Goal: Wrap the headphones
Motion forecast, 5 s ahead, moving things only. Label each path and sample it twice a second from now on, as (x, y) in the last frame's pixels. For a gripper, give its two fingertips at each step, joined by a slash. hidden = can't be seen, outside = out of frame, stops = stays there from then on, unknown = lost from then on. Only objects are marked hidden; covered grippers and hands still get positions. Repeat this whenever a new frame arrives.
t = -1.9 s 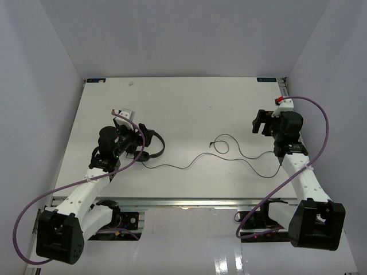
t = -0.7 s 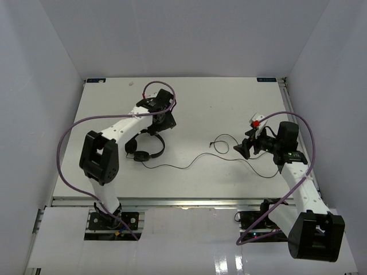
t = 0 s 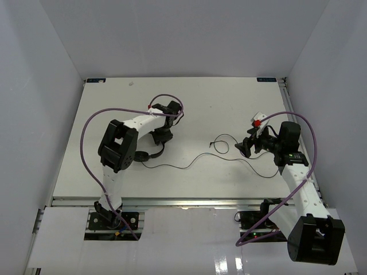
black wired headphones: (145, 146) (145, 141) (170, 111) (174, 117) (166, 139) (162, 146) (162, 146) (162, 146) (162, 146) (164, 146) (172, 129)
robot's left gripper: (156, 145)/(163, 143) (163, 141)/(163, 141) (195, 109)/(195, 109) (180, 117)/(180, 117) (167, 134)/(167, 134) (151, 127)/(150, 122) (140, 112)/(151, 109) (158, 130)/(175, 138) (153, 125)/(165, 134) (151, 129)/(154, 131) (155, 125)/(157, 126)
robot's right gripper: (235, 144)/(246, 131) (236, 143)/(248, 131) (234, 146)/(244, 132) (206, 143)/(210, 126) (205, 146)/(210, 130) (207, 148)/(212, 132) (210, 148)/(215, 132) (213, 148)/(218, 132) (215, 147)/(220, 132) (217, 146)/(222, 131) (209, 137)/(217, 126)

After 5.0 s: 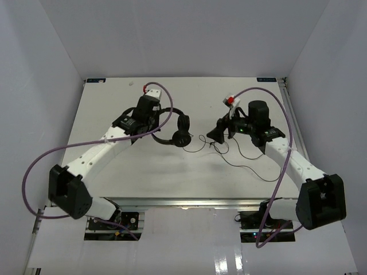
black wired headphones: (173, 128) (175, 139) (175, 135) (177, 132) (174, 131) (167, 121) (164, 125) (164, 126) (164, 126) stops
robot's left gripper: (155, 125)/(156, 125) (160, 134)/(161, 134) (158, 128)/(159, 129) (155, 127)/(157, 127) (153, 126)/(154, 126) (149, 119)/(150, 119) (143, 120)/(145, 120) stops
robot's right gripper: (206, 134)/(216, 123) (192, 122)/(201, 114) (177, 134)/(190, 126) (186, 130)/(191, 125) (192, 132)/(200, 115) (201, 154)/(199, 135) (195, 131)/(197, 113) (175, 108)/(186, 101) (161, 123)/(178, 111) (171, 120)/(178, 113) (175, 116)/(179, 110)

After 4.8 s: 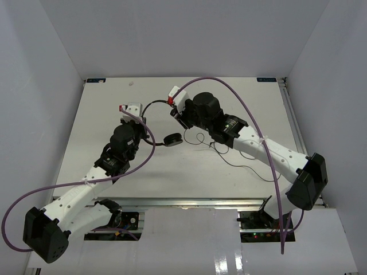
black wired headphones: (166, 123) (166, 125) (165, 126) (166, 125) (167, 124) (171, 126) (173, 127) (173, 124) (172, 123) (171, 124) (165, 124)
robot's left gripper: (143, 117)/(145, 117) (145, 120)/(146, 120) (143, 120)/(145, 120) (147, 120)/(148, 120) (147, 120)/(148, 120) (145, 121)/(157, 121) (149, 126)/(164, 129) (154, 129)/(162, 130) (153, 125)/(161, 126) (155, 123)/(155, 123) (147, 126)/(147, 126)
robot's right gripper: (174, 116)/(179, 110) (173, 126)/(179, 107) (198, 105)/(204, 84) (176, 122)/(185, 105) (172, 118)/(179, 109) (174, 116)/(177, 111) (174, 116)/(177, 111) (176, 113)/(179, 108) (175, 114)/(178, 109) (173, 115)/(177, 109) (196, 123)/(199, 102)

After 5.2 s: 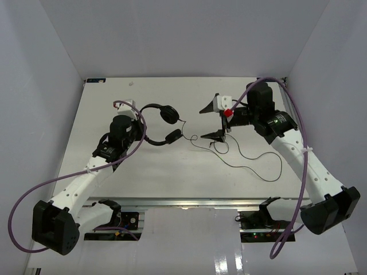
black wired headphones: (161, 124) (164, 118) (156, 90) (136, 65) (135, 62) (167, 101) (186, 123) (190, 120) (192, 100) (192, 87) (190, 76)
robot's left gripper: (146, 126)/(146, 126) (149, 120)/(149, 120) (148, 98)/(148, 98) (131, 76)/(131, 76) (128, 76)/(128, 76) (167, 107)/(167, 107) (171, 124)/(171, 124) (178, 120)/(178, 120) (183, 99)/(183, 99) (181, 90)/(181, 90) (177, 75)/(177, 75)
robot's right gripper: (200, 135)/(199, 113) (189, 142)/(190, 122) (183, 149)/(182, 137) (183, 152)/(182, 143) (180, 131)/(180, 131) (201, 108)/(201, 108) (211, 90)/(211, 90) (218, 89)/(218, 89) (201, 109)/(201, 109) (202, 114)/(202, 114) (203, 118)/(203, 118)

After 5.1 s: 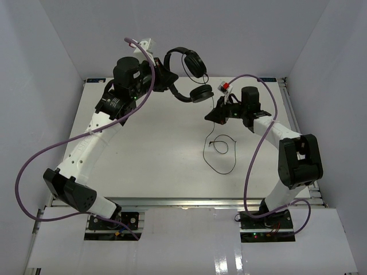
black wired headphones: (190, 74) (191, 66) (191, 60) (186, 57) (169, 56) (180, 85) (190, 109) (195, 115) (198, 112) (199, 93) (186, 55)
robot's left gripper: (177, 76)/(177, 76) (180, 70)/(180, 70) (178, 65)/(178, 65) (170, 62)/(170, 62) (152, 66)/(152, 66) (162, 91)/(162, 91) (176, 110)/(176, 110) (186, 116)/(186, 116) (190, 111)/(190, 111) (189, 92)/(189, 92) (172, 56)/(172, 56)
robot's right gripper: (204, 118)/(204, 117) (199, 121)/(199, 120) (196, 128)/(196, 128) (191, 130)/(191, 130) (203, 118)/(203, 118) (209, 90)/(210, 90) (211, 85)/(211, 85) (211, 87)/(211, 87) (210, 97)/(210, 96) (191, 118)/(192, 117) (183, 130)/(183, 129)

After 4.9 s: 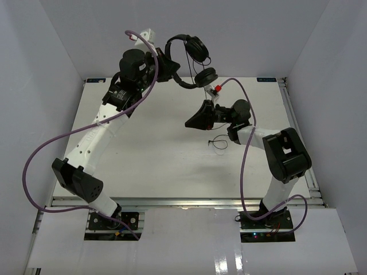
black wired headphones: (193, 61) (161, 33) (160, 53) (172, 92) (185, 123) (197, 132) (203, 132) (206, 133) (208, 131) (209, 126) (209, 120)
robot's left gripper: (178, 64)/(178, 64) (143, 43)/(143, 43) (136, 58)/(136, 58) (156, 103)/(156, 103) (171, 119)/(171, 119) (186, 130)/(186, 130) (194, 128)/(194, 128) (202, 133)/(202, 133) (207, 131)/(207, 131) (209, 125)/(209, 125) (206, 116)/(206, 116)
robot's right gripper: (185, 124)/(185, 123) (185, 133)/(185, 133) (175, 125)/(175, 125) (189, 110)/(189, 110) (212, 91)/(212, 91) (208, 82)/(208, 82) (203, 87)/(203, 87) (207, 83)/(207, 83) (215, 80)/(215, 79) (223, 92)/(223, 92) (236, 89)/(236, 89)

